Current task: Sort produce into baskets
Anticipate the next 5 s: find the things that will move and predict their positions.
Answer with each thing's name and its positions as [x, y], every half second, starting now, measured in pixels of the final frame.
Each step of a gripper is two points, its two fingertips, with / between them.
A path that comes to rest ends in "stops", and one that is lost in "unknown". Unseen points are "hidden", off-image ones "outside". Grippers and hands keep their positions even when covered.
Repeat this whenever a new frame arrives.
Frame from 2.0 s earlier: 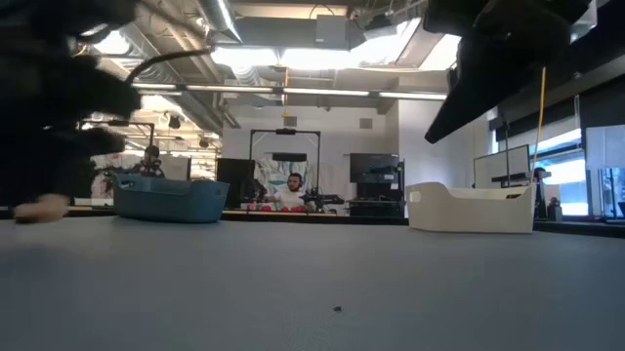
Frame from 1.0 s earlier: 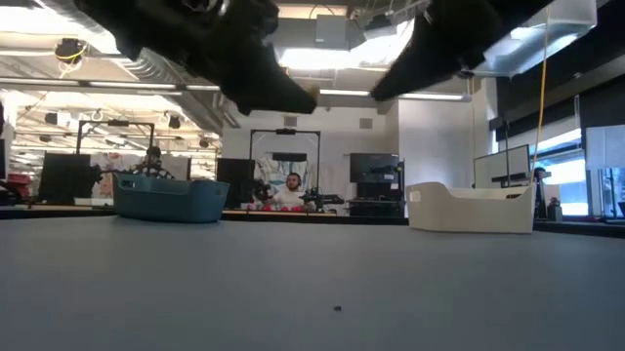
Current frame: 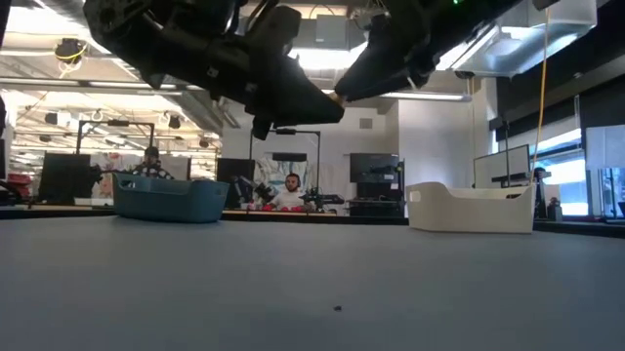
small tan mushroom-like produce: [336, 100] [338, 98] [358, 70] hidden hidden hidden hidden hidden hidden hidden hidden
robot's left gripper: [341, 117]/[342, 115] [343, 110]/[345, 108] [342, 110]/[347, 101] [330, 138]/[337, 129] [330, 139]/[337, 130] [330, 140]/[336, 131] [330, 140]/[336, 131] [326, 128]/[329, 119] [236, 96]/[224, 79] [140, 90]/[114, 69] [12, 133]/outside
robot's right gripper: [338, 93]/[347, 101] [339, 92]/[341, 94] [345, 84]/[345, 84] outside outside outside outside outside outside outside outside

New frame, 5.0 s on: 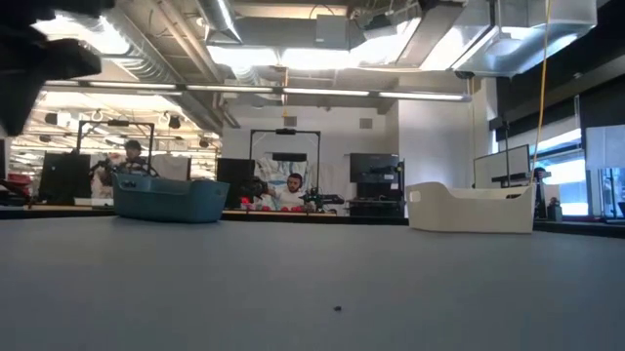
robot's left gripper: [12, 133]/outside outside outside outside outside outside outside outside outside [242, 36]/[242, 36] outside
robot's right gripper: outside [332, 40]/[333, 52] [324, 85]/[324, 92] [323, 84]/[324, 92] [323, 83]/[324, 92] [324, 84]/[325, 94] [325, 86]/[326, 95] [325, 86]/[326, 95] [319, 76]/[321, 88] [289, 23]/[295, 59] outside/[278, 28]

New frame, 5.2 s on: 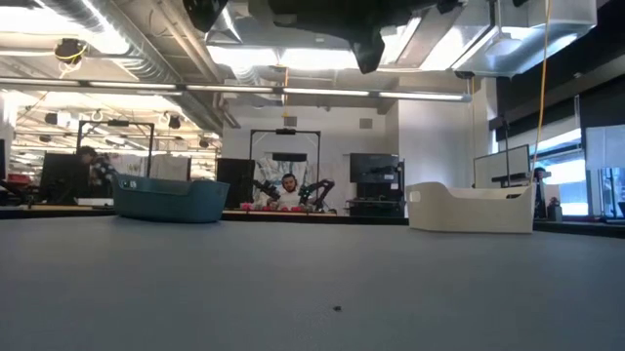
robot's left gripper: outside outside [134, 52]/[109, 24] outside outside outside outside outside outside outside outside
robot's right gripper: [275, 7]/[277, 18] [296, 20]/[296, 22] outside outside outside outside outside outside outside outside outside

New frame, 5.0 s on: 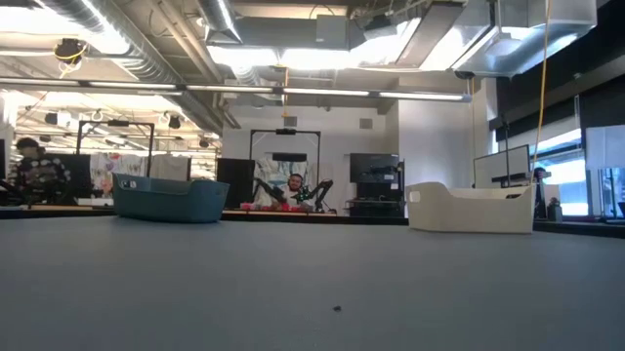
robot's left gripper: outside outside outside outside [284, 8]/outside outside [213, 73]/[212, 70] [197, 92]/[197, 92] [187, 100]/[187, 100] [180, 94]/[179, 94] [171, 82]/[171, 82]
robot's right gripper: outside outside outside outside outside outside [467, 80]/[464, 82] [425, 72]/[424, 74] [478, 56]/[477, 58] [520, 69]/[518, 71] [528, 77]/[526, 79]

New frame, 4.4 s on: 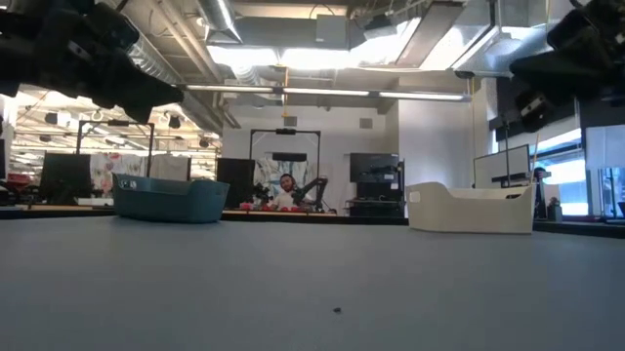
robot's left gripper: [182, 96]/[181, 96] [174, 85]/[174, 85] [159, 85]/[159, 85] stops
robot's right gripper: [515, 63]/[513, 65] [528, 75]/[526, 76] [522, 80]/[520, 82] stops

